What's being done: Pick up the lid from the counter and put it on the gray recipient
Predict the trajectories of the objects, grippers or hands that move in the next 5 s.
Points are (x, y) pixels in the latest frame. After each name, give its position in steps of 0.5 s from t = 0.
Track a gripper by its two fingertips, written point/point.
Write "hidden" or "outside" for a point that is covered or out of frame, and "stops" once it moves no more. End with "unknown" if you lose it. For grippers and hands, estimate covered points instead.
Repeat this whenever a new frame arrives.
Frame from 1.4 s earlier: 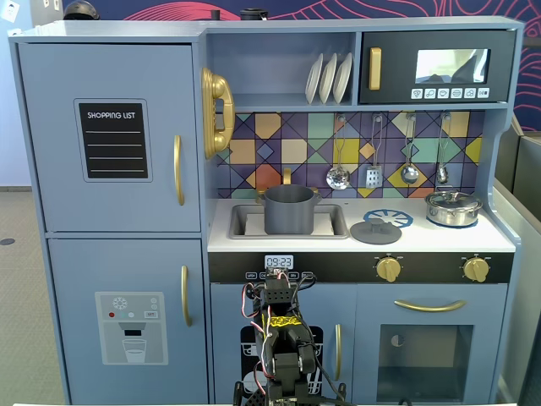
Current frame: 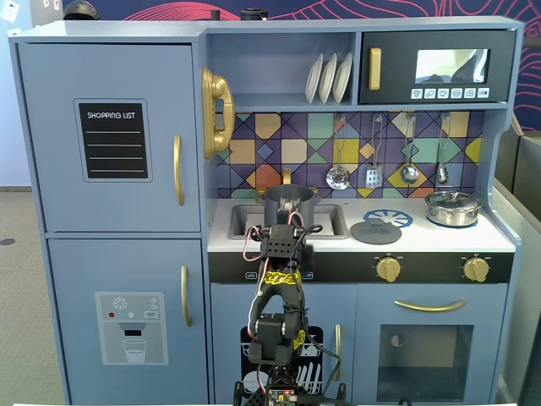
gray pot lid: (375, 231) (375, 231) (375, 231) (375, 231) (376, 231) (379, 231) (380, 223) (356, 197) (318, 178) (302, 183) (292, 188)
black robot gripper: (287, 227)/(293, 227) (316, 210)/(330, 212) (339, 218)/(357, 221) (354, 222)/(371, 224) (364, 223)/(381, 225) (374, 224)/(386, 226) (375, 216)/(383, 217) (352, 190)/(359, 192) (313, 172)/(321, 174) (298, 177)/(306, 178) (289, 180)/(296, 181)

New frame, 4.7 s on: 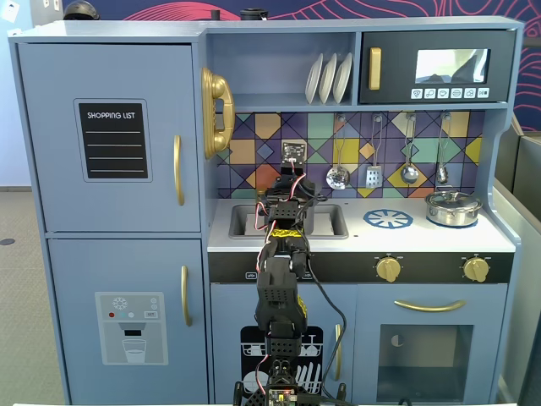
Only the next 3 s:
black robot gripper: (292, 178)/(300, 179) (287, 182)/(295, 183) (285, 185)/(295, 186) (280, 195)/(298, 196) (278, 241)/(291, 242) (279, 282)/(286, 283) (275, 284)/(282, 285)

